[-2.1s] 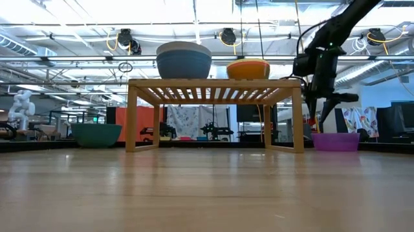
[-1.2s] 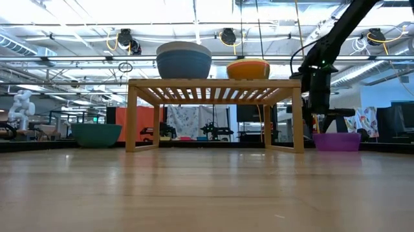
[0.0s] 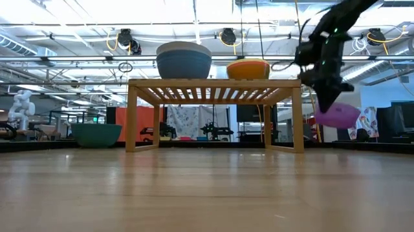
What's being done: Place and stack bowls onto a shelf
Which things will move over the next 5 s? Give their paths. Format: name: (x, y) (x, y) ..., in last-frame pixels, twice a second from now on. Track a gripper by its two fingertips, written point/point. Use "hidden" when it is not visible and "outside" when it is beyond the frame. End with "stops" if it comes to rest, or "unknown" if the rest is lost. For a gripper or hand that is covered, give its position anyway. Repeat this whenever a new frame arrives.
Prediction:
purple bowl: (337, 115) (325, 82) (312, 49) (287, 45) (259, 48) (247, 53) (247, 60) (247, 65) (248, 67) stops
robot's right gripper: (323, 119)/(323, 119) (340, 88)/(340, 88) (320, 50)/(320, 50) (287, 40)/(287, 40) (266, 52)/(266, 52) (258, 66)/(258, 66) (258, 72)/(258, 72) (257, 70)/(256, 70) (258, 52)/(255, 52) (282, 9)/(281, 9) outside

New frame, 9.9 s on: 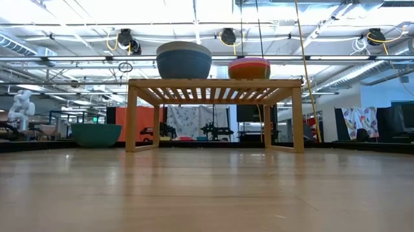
pink bowl: hidden (162, 5) (175, 28) (175, 44) (180, 49) stops
robot's left gripper: outside (151, 15)/(151, 15) (167, 40)/(167, 40) (167, 58)/(167, 58) (173, 63)/(173, 63) (177, 64)/(178, 62) (174, 49)/(175, 48) (148, 25)/(149, 24) (127, 60)/(129, 60) (102, 85)/(104, 86) (106, 95)/(108, 95)

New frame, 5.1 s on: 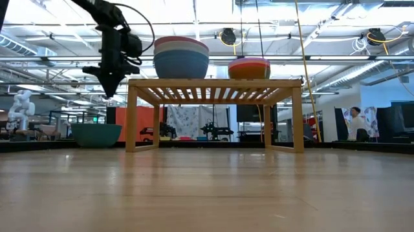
robot's left gripper: (110, 97)/(112, 97) (105, 99)/(108, 98) (89, 109)/(91, 109) (89, 118)/(90, 118) (90, 118)/(91, 118) (88, 120)/(89, 120) (87, 122)/(88, 122) (94, 122)/(94, 122) (92, 126)/(92, 126) (92, 126)/(92, 126) (98, 117)/(98, 118)

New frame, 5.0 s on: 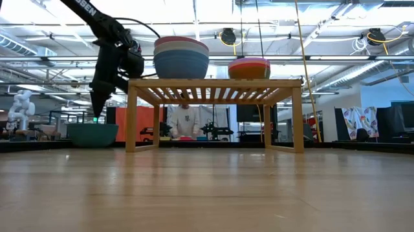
green bowl: (92, 135) (92, 135) (92, 135) (91, 135) (90, 135) (89, 134) (89, 135) (82, 117) (94, 68) (113, 39) (135, 31)
robot's left gripper: (98, 117)/(98, 118) (94, 118)/(94, 118) (86, 122)/(86, 121) (88, 123)/(88, 123) (91, 123)/(91, 123) (85, 129)/(85, 129) (87, 131)/(87, 131) (82, 112)/(82, 112) (94, 60)/(94, 60) (115, 30)/(115, 30) (135, 27)/(135, 27)

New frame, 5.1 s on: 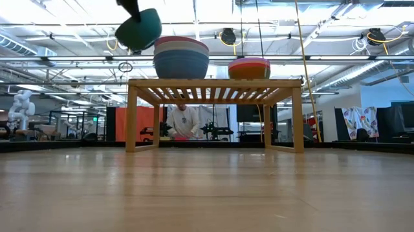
green bowl: (139, 30) (162, 15) (171, 19) (178, 25) (183, 33) (180, 26) (175, 15) (160, 9) (146, 4) (130, 5) (112, 15)
robot's left gripper: (139, 23)/(139, 23) (161, 6)/(161, 6) (171, 13)/(171, 13) (173, 10)/(173, 10) (181, 25)/(181, 25) (179, 21)/(179, 20) (171, 2)/(170, 2) outside outside outside outside

